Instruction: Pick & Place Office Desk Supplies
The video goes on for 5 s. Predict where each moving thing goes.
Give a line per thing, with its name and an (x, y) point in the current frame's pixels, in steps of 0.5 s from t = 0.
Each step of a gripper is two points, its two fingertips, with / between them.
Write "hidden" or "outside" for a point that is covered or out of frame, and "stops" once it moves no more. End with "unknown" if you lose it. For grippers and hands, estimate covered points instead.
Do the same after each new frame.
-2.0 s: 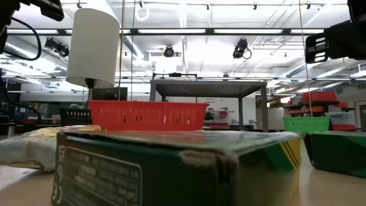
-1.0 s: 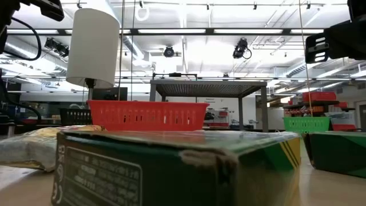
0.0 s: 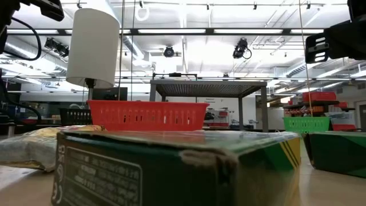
robot's left gripper: outside outside (90, 38)/(89, 37) (94, 43)/(93, 42) (94, 43)/(93, 42) (94, 43)/(93, 42) (94, 43)/(93, 42) (98, 58)/(93, 51) (101, 74)/(96, 68) (101, 77)/(97, 72) (101, 77)/(97, 72)
robot's right gripper: (333, 30)/(327, 32) (332, 17)/(326, 19) (289, 35)/(287, 38) (286, 36)/(284, 39) (286, 36)/(284, 39) (286, 35)/(284, 38) (277, 50)/(276, 52) (275, 68)/(271, 76) (286, 95)/(277, 95) (339, 120)/(322, 121) (344, 147)/(329, 142)

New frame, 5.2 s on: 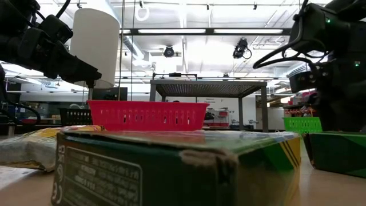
yellow and red hand tool: hidden hidden (303, 93) (309, 94) (306, 105) hidden hidden hidden hidden hidden hidden
robot's right gripper: (342, 150)/(330, 147) (330, 143)/(329, 143) (311, 92)/(311, 92) (317, 93)/(317, 93) (311, 108)/(311, 107) (306, 118)/(308, 112) (295, 112)/(296, 105) (291, 118)/(285, 114) (289, 131)/(284, 126) (291, 147)/(285, 141) (293, 148)/(293, 148)

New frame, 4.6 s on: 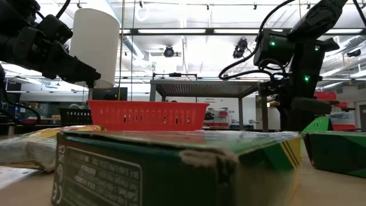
red-handled scissors: hidden hidden hidden (298, 102) (302, 104) (305, 110) hidden hidden hidden hidden hidden
robot's right gripper: (292, 148)/(286, 143) (293, 147)/(292, 147) (290, 129)/(290, 129) (298, 97)/(298, 97) (306, 91)/(306, 91) (312, 112)/(312, 112) (309, 118)/(311, 108) (284, 101)/(284, 94) (268, 107)/(263, 107) (268, 140)/(261, 134) (270, 147)/(266, 145)

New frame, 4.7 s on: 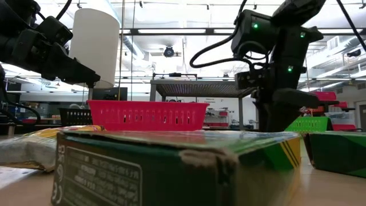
lime green utility knife: hidden hidden hidden (303, 95) (311, 101) (307, 113) hidden hidden hidden hidden hidden
robot's right gripper: (269, 146)/(262, 141) (272, 147)/(271, 147) (299, 126)/(299, 126) (311, 92)/(311, 92) (318, 99)/(318, 99) (311, 109)/(311, 109) (312, 114)/(312, 107) (303, 108)/(304, 98) (271, 97)/(269, 96) (235, 91)/(230, 92) (242, 128)/(236, 126)

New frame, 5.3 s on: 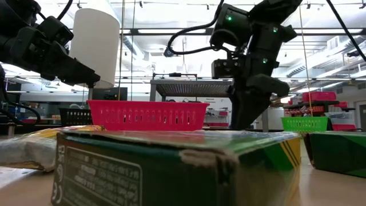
yellow cable: hidden hidden hidden (218, 130) (213, 92) (194, 61) (168, 64) hidden hidden hidden hidden
robot's right gripper: (237, 134)/(232, 131) (236, 145)/(230, 142) (236, 147)/(236, 147) (228, 128)/(228, 128) (213, 58)/(213, 58) (195, 9)/(195, 9) (167, 1)/(167, 1) (171, 33)/(171, 34) (186, 34)/(180, 44) (240, 49)/(228, 66) (260, 126)/(247, 131)

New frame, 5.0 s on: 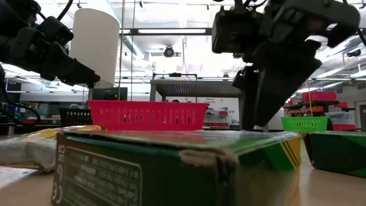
red and black cable: hidden hidden (274, 156) (240, 95) (197, 47) (161, 72) (150, 104) hidden hidden hidden hidden
robot's left gripper: (100, 79)/(93, 74) (100, 81)/(93, 76) (100, 82)/(94, 77) (100, 82)/(94, 77) (100, 81)/(94, 77) (100, 82)/(94, 77) (99, 82)/(93, 76) (92, 89)/(81, 83) (77, 128)/(61, 130) (69, 146)/(56, 149) (78, 136)/(78, 136)
robot's right gripper: (260, 126)/(247, 131) (261, 162)/(248, 157) (255, 153)/(254, 153) (235, 79)/(235, 79) (184, 40)/(184, 40) (142, 76)/(142, 76) (143, 85)/(141, 84) (179, 79)/(173, 77) (222, 73)/(213, 73) (228, 71)/(216, 71) (232, 69)/(220, 70)

